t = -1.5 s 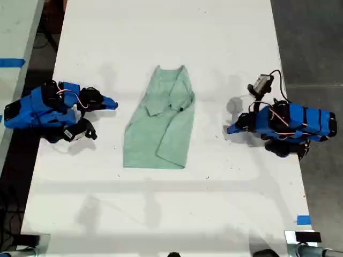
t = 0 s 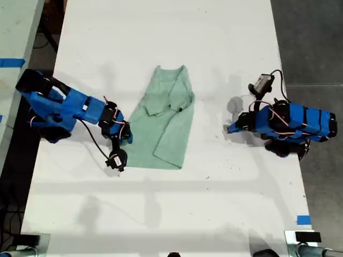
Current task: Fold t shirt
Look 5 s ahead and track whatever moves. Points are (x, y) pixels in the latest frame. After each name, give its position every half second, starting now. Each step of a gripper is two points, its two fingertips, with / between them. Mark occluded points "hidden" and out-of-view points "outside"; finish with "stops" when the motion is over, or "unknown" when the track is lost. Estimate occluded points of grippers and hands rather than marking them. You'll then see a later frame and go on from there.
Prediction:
mint green t-shirt: (160, 123) (163, 122) (167, 121) stops
robot's left gripper: (125, 143)/(131, 143) (129, 139)/(130, 139) (153, 141)/(153, 141) (172, 142)/(179, 144) (169, 126)/(170, 127) (128, 114)/(128, 114) (127, 118)/(127, 118) (123, 113)/(123, 113) stops

